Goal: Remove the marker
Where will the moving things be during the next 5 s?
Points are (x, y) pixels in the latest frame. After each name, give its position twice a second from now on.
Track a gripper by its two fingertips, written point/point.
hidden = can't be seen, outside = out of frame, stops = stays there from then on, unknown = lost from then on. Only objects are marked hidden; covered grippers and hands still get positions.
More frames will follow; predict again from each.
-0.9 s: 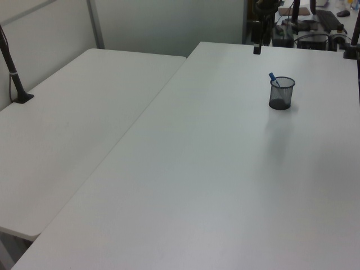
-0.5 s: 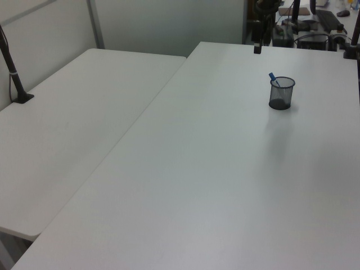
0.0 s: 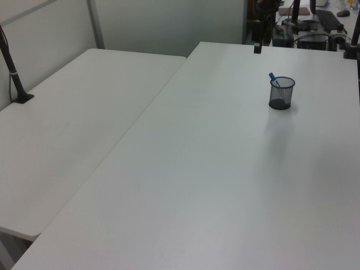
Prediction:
blue and white marker: (280, 88) (280, 88) (280, 88) (280, 88) (280, 88) (280, 87) (279, 79) (273, 60) (266, 71) (254, 101) (240, 119)
gripper: (266, 44)/(258, 53) (269, 38)/(260, 47) (278, 29)/(266, 37) (281, 51)/(271, 60) (282, 63)/(275, 71) (273, 76)/(269, 82) (271, 75)/(270, 77) (264, 42)/(262, 43) (259, 56)/(258, 58) (237, 95)/(236, 97) (225, 111)/(224, 113)

